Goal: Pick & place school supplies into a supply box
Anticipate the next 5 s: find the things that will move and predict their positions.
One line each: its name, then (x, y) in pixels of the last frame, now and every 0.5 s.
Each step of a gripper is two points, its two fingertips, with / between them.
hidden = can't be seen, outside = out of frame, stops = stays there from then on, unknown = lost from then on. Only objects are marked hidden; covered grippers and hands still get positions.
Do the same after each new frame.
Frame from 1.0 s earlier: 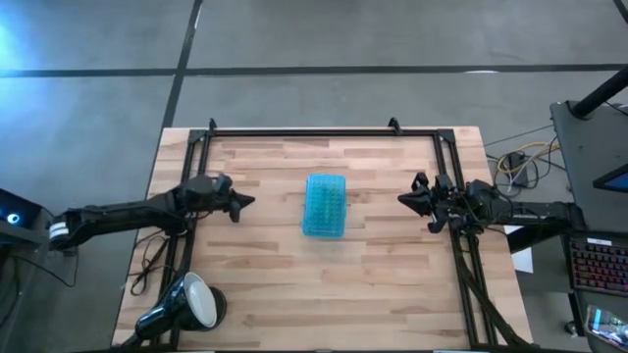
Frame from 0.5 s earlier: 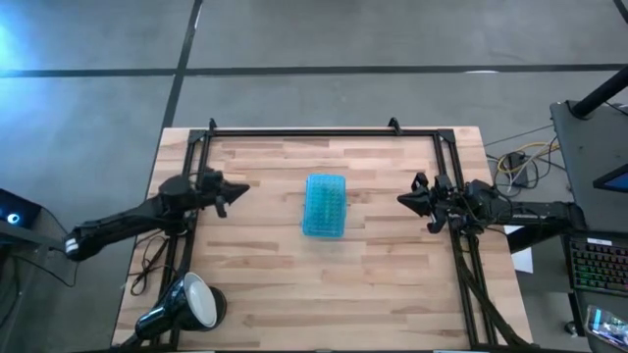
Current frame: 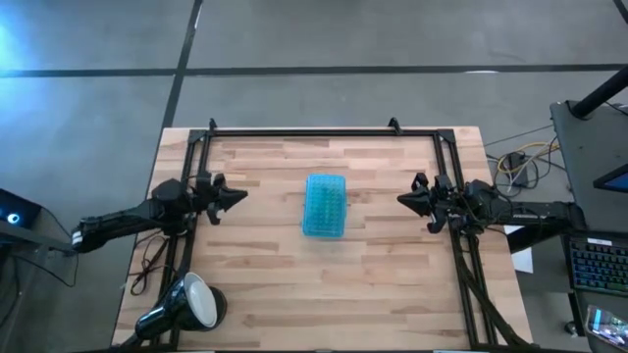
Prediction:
robot's left gripper: (246, 192)/(246, 192) (247, 196)/(247, 196) (248, 206)/(248, 206) stops
robot's right gripper: (398, 198)/(397, 198) (398, 198)/(397, 198) (398, 198)/(397, 198) (398, 198)/(398, 198) (398, 198)/(397, 198) (434, 250)/(434, 250) (420, 241)/(420, 241) (408, 233)/(408, 232) (398, 206)/(398, 206) stops

